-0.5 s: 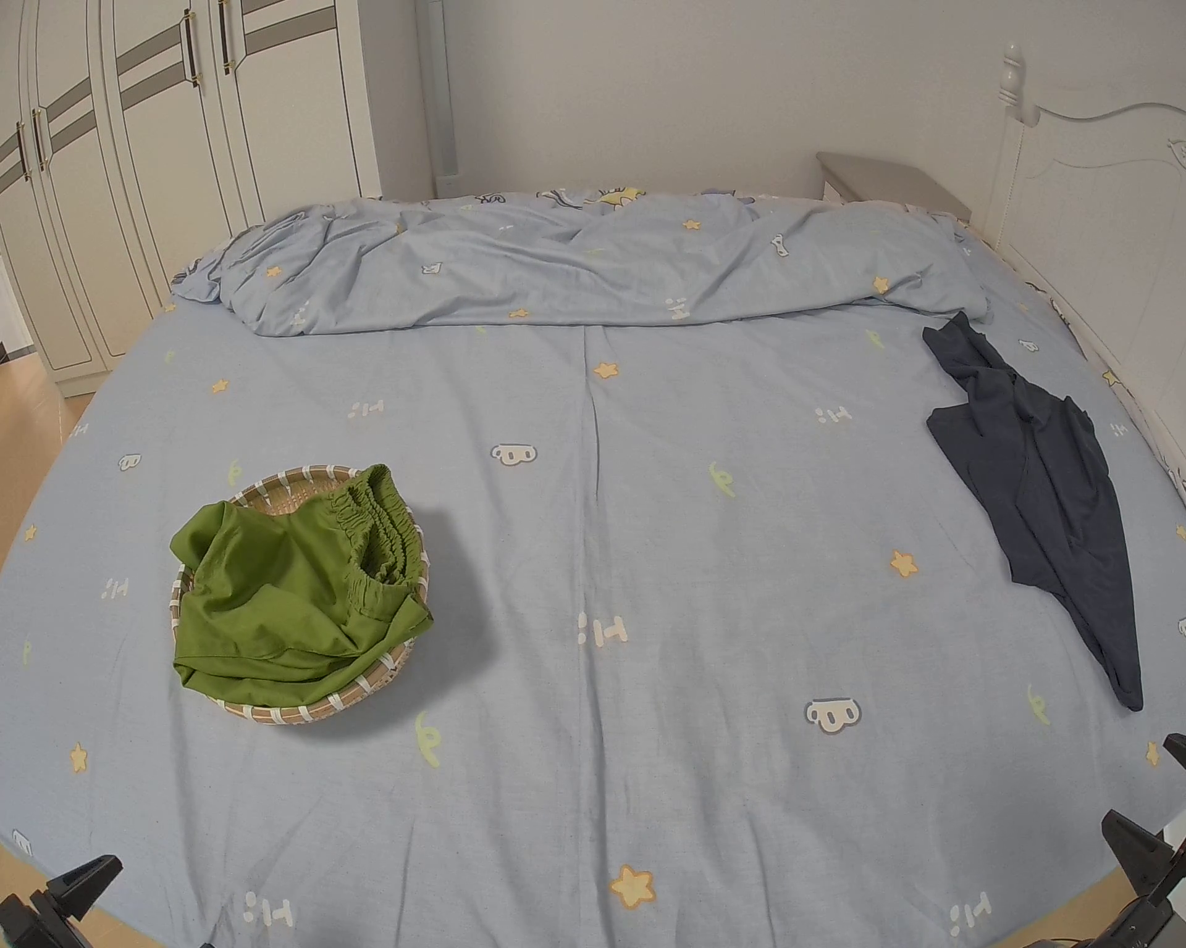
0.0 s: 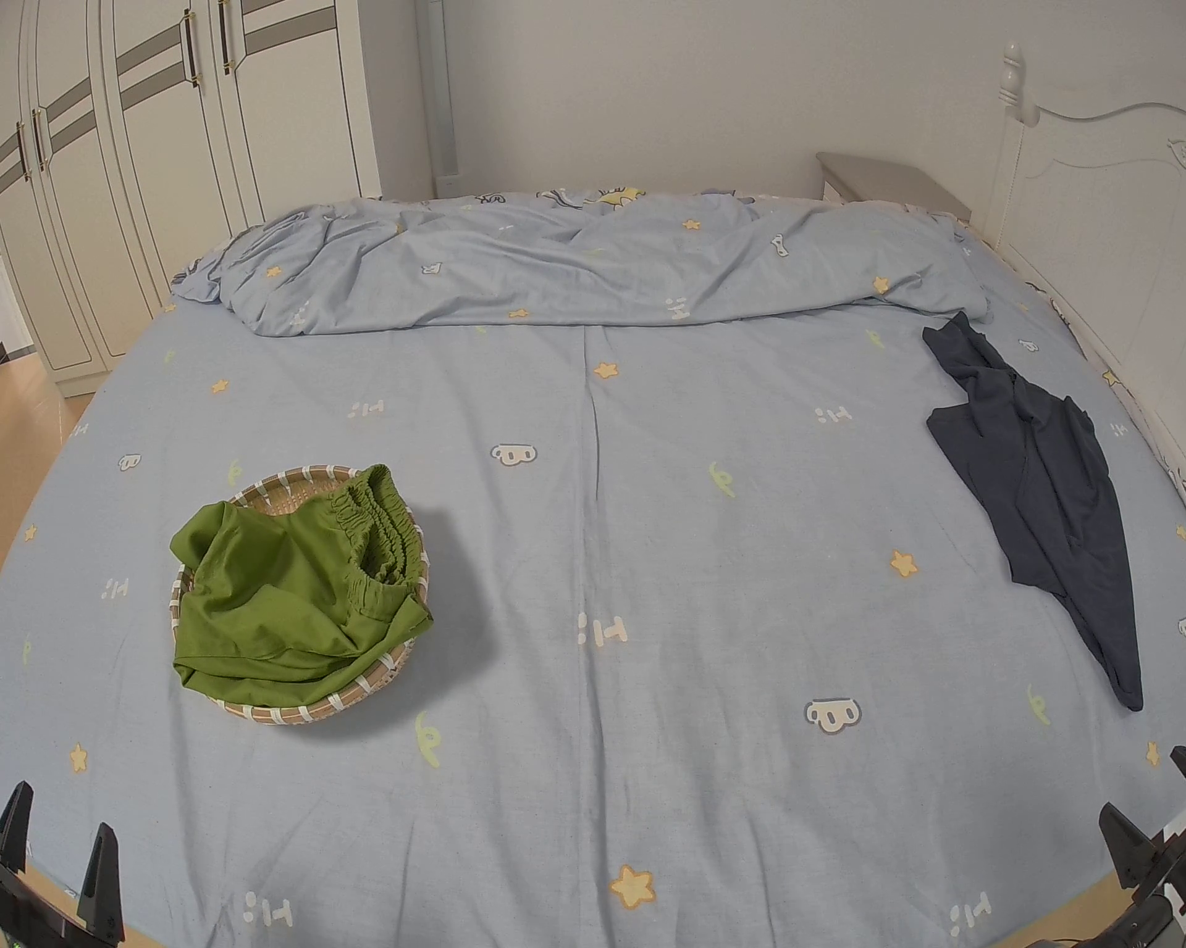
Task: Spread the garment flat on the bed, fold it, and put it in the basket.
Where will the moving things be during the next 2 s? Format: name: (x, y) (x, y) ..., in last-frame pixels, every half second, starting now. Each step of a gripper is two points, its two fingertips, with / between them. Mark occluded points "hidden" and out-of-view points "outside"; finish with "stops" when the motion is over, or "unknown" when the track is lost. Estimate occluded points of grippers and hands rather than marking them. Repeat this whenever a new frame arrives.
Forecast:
robot's left gripper: (30, 782)/(110, 825) (52, 794)/(135, 838) stops
robot's right gripper: (1104, 809)/(1172, 752) (1093, 798)/(1162, 745) (1097, 794)/(1168, 745) (1107, 782)/(1176, 734) (1100, 790)/(1164, 748)

